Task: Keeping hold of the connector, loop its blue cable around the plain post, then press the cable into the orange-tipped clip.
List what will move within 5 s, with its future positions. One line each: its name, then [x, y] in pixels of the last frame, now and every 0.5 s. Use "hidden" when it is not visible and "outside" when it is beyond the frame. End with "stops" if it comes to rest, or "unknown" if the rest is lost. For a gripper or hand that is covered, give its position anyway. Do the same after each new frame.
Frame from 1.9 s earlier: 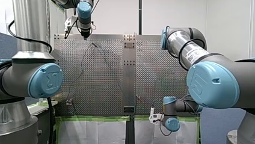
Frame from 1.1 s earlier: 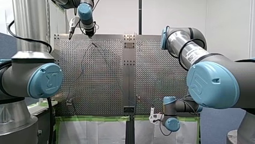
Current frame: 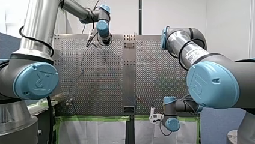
robot's left gripper: [107, 43] [103, 48] [104, 50] [103, 49] [103, 48] [102, 51] [101, 53] [100, 53] [104, 52] [104, 50] [105, 53]

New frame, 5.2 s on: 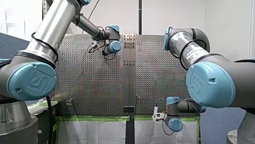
robot's left gripper: [105, 52] [107, 58] [109, 66] [111, 74] [112, 79] [114, 88] [115, 92] [117, 100] [120, 105] [122, 108] [124, 115]

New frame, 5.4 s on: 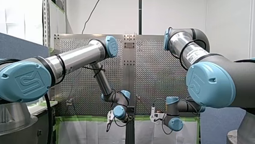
robot's left gripper: [127, 119] [129, 117] [127, 116] [127, 115] [128, 112] [128, 110] [129, 106] [130, 106] [132, 100] [134, 99] [133, 99]
robot's right gripper: [160, 115] [159, 115] [159, 116] [159, 116] [160, 115] [162, 115] [162, 115] [162, 111] [163, 107] [165, 105] [165, 104]

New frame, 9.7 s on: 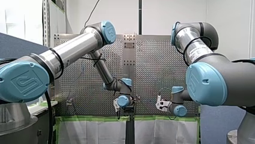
robot's right gripper: [164, 103] [164, 103] [164, 103] [164, 105] [165, 103] [165, 102] [165, 100] [165, 100] [166, 99] [166, 97] [166, 97]

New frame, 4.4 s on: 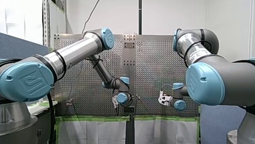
robot's left gripper: [130, 97] [129, 97] [130, 98] [130, 100] [130, 101] [130, 101] [131, 100] [132, 98] [134, 100] stops

